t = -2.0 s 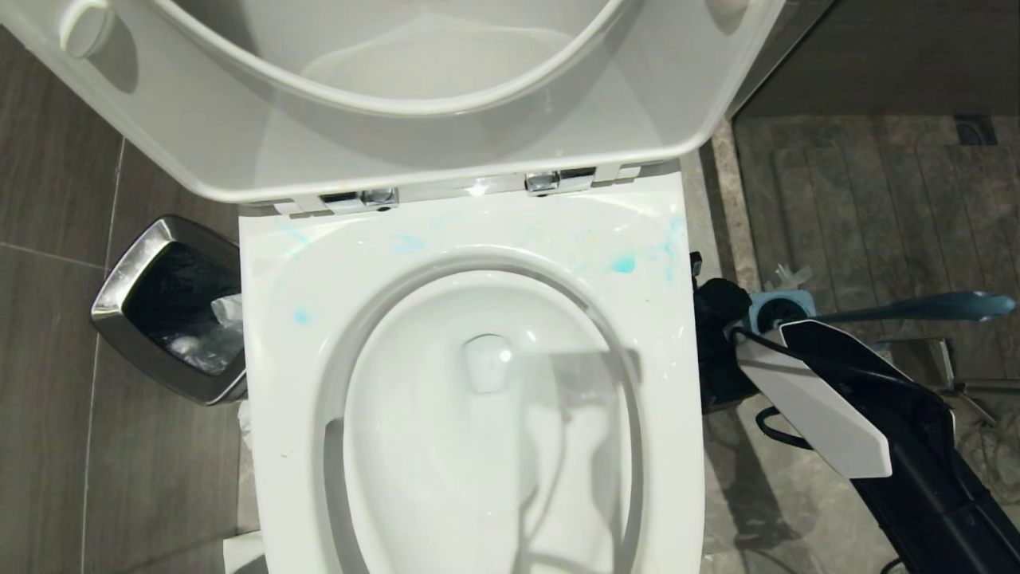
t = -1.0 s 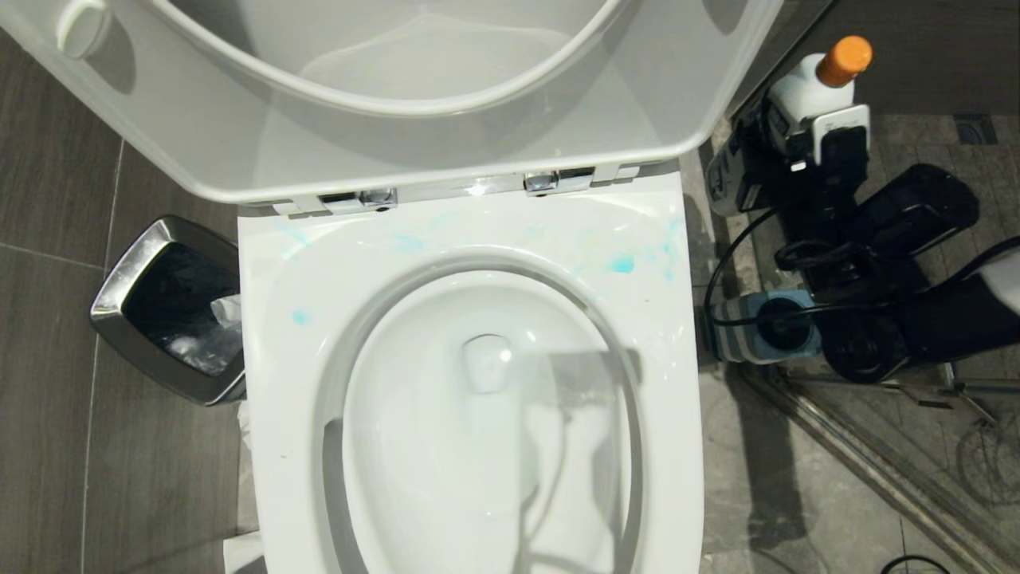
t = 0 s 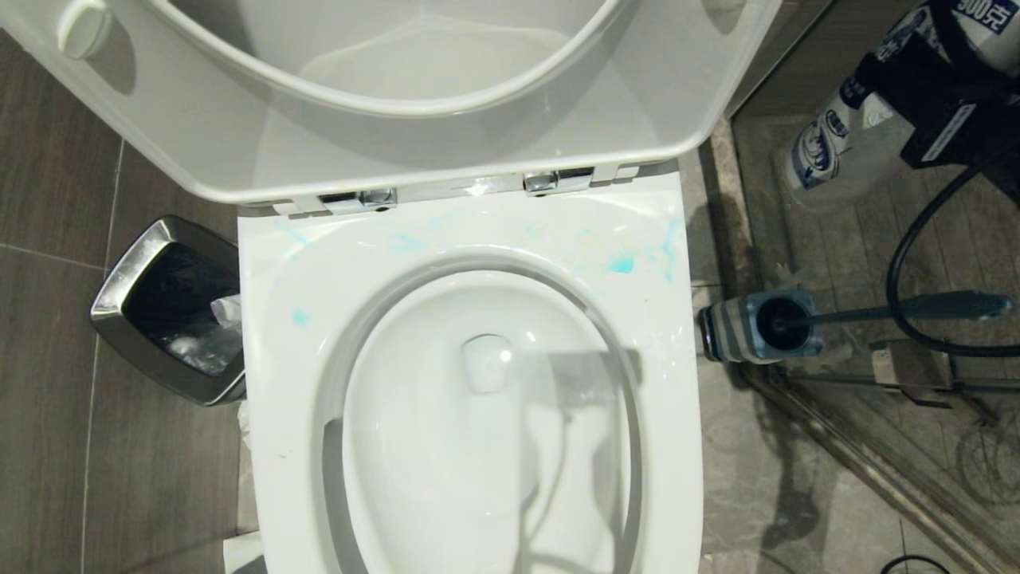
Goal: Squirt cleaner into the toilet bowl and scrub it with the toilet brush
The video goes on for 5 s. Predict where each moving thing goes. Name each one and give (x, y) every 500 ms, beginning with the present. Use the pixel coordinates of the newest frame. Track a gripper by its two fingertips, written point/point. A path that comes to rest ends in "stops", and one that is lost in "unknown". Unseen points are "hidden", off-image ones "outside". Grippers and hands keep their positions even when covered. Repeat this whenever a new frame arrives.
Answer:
white cleaner bottle with orange cap: (900, 84) (907, 90) (913, 95) (916, 99) (904, 102) (854, 116) (758, 147) (629, 177) (567, 244) (562, 253) (578, 255)
robot's right gripper: (892, 63)/(952, 54) (929, 54)/(993, 44) (937, 52)/(1002, 42) (940, 55)/(1004, 46) (928, 62)/(991, 53) (841, 86)/(900, 75) (735, 141)/(791, 125) (603, 201)/(652, 181) (566, 254)/(603, 226) (550, 257)/(578, 223) (564, 266)/(576, 231)

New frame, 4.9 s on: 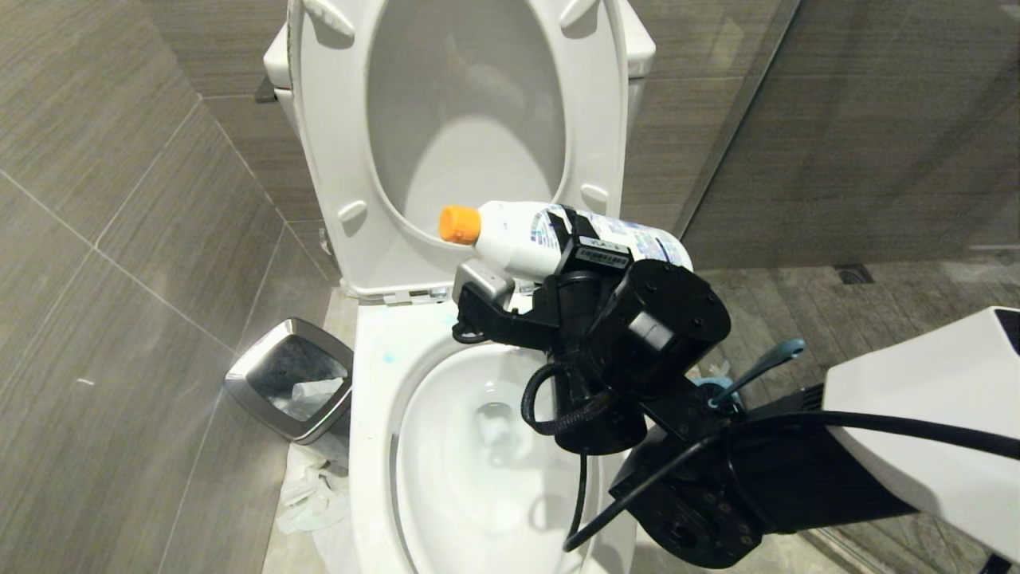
white cleaner bottle with orange cap: (574, 247) (590, 276) (601, 293) (602, 296) (616, 297) (639, 291) (640, 275) (635, 264) stops
robot's right gripper: (560, 254)/(577, 219) (574, 284)/(577, 249) (585, 305)/(583, 271) (585, 306)/(583, 273) (597, 310)/(590, 277) (619, 312)/(606, 281) (618, 303)/(599, 274) (612, 290)/(587, 266) (608, 293)/(582, 269) (607, 286)/(582, 261) (609, 285)/(585, 260)

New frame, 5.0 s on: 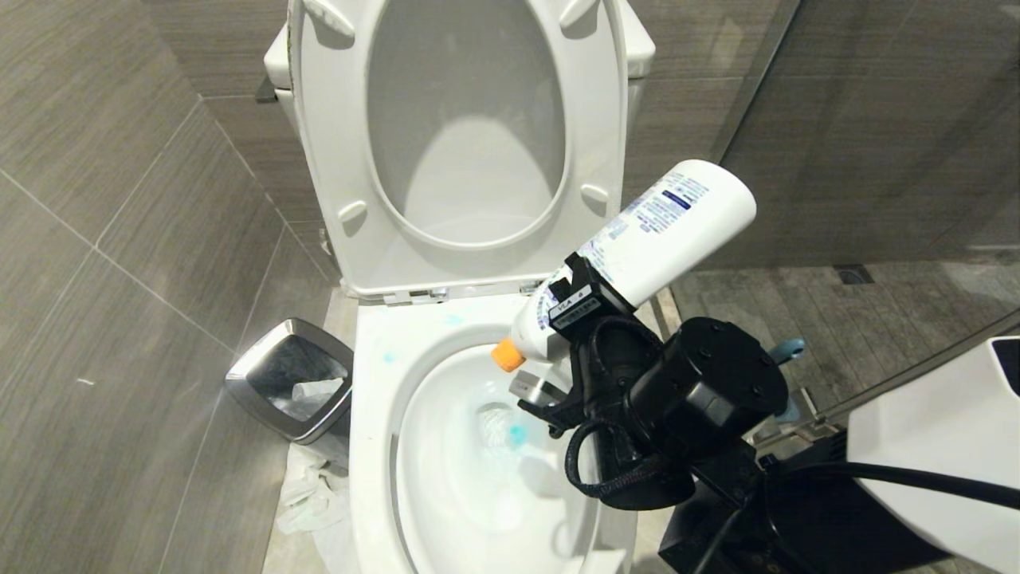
white cleaner bottle with orange cap: (630, 260) (630, 259) (629, 261) (626, 269) (624, 277) (628, 277) (637, 271) (667, 247) (700, 215) (749, 134) (732, 115)
robot's right gripper: (609, 285)/(585, 260) (608, 281)/(586, 255) (606, 286)/(586, 259) (604, 289)/(586, 261) (599, 296)/(586, 267) (605, 296)/(592, 267) (610, 293)/(600, 262) (608, 286)/(612, 252) (682, 221)/(712, 181) (789, 135)/(852, 91) (727, 114)/(778, 68)

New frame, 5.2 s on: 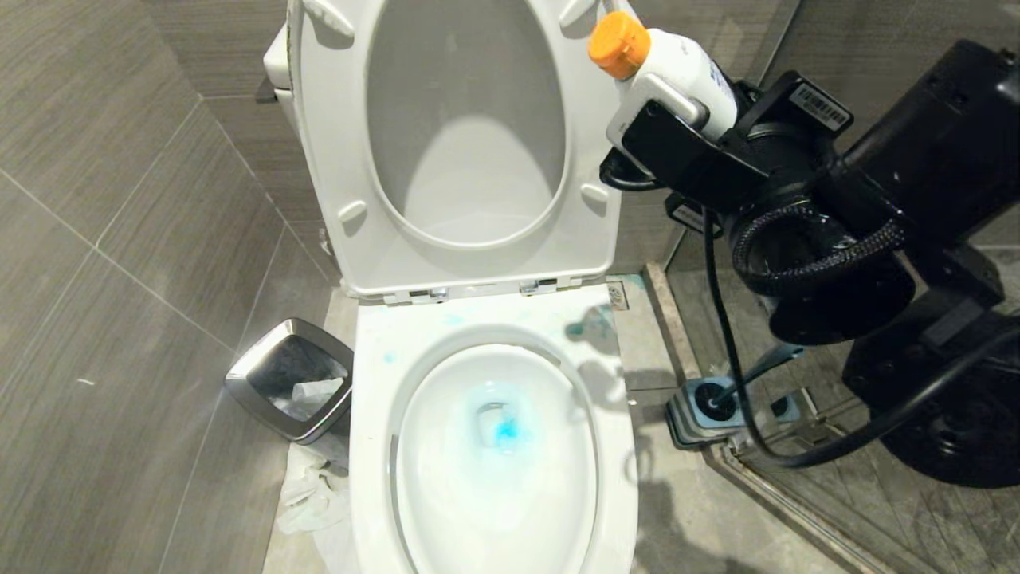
white cleaner bottle with orange cap: (703, 129) (803, 140) (778, 156) (744, 173) (714, 185) (687, 218) (670, 256) (662, 268) stops
robot's right gripper: (699, 132)/(740, 86) (776, 144)/(823, 114) (766, 158)/(807, 146) (725, 173)/(762, 167) (684, 177)/(714, 175) (678, 212)/(705, 210) (654, 251)/(678, 249) (647, 265)/(670, 262) stops

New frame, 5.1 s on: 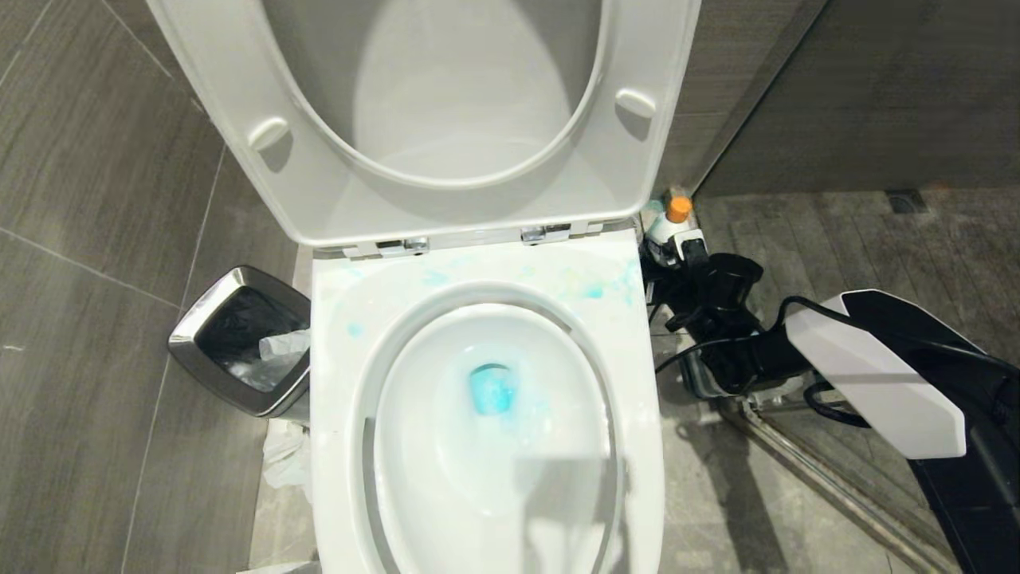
white cleaner bottle with orange cap: (655, 269) (653, 254) (650, 239) (648, 241) (645, 242) (645, 247) stops
robot's right gripper: (644, 259)/(667, 255) (644, 248)/(666, 245) (637, 226)/(661, 222) (634, 233)/(657, 229) (633, 237)/(656, 233) (631, 241)/(654, 237) (624, 239)/(667, 231) (632, 255)/(686, 247) (679, 262)/(750, 254) (777, 331)/(876, 311) (835, 396)/(940, 353)

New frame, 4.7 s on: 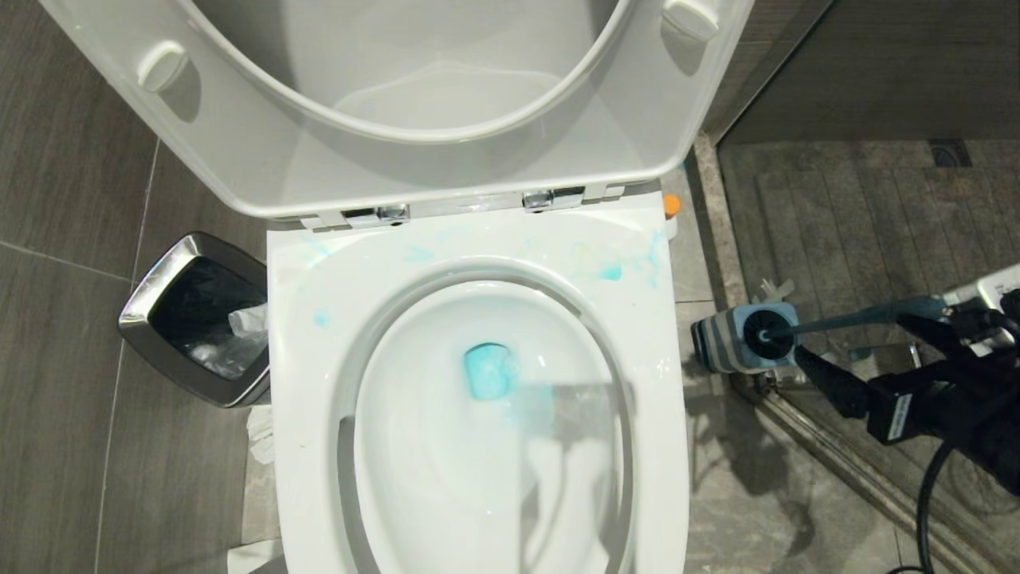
robot's right gripper: (799, 351)/(902, 321) (846, 414)/(951, 370) (833, 430)/(935, 403) (781, 408)/(877, 405) (758, 430)/(845, 420) (776, 441)/(867, 435) (775, 439)/(866, 434) (792, 430)/(847, 429) (818, 425)/(819, 425) (794, 415)/(839, 416) (792, 362)/(865, 365)

